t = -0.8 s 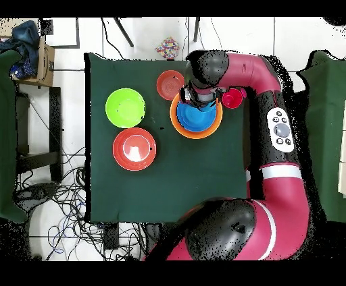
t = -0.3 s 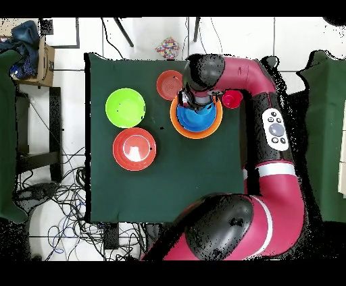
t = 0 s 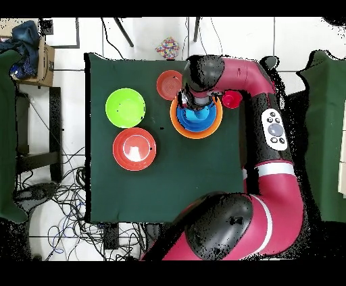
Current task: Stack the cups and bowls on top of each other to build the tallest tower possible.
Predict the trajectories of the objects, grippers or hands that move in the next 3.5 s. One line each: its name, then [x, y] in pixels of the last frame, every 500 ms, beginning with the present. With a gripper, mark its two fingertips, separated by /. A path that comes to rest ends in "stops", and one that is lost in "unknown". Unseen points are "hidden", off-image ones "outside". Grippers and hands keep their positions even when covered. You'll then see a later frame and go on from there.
gripper: [184, 106]/[195, 106] [184, 106]/[195, 106] [184, 106]/[194, 106] [185, 100]/[196, 100] [190, 90]/[201, 91] [198, 84]/[209, 85] [205, 72]/[217, 74] [212, 59]/[223, 62]

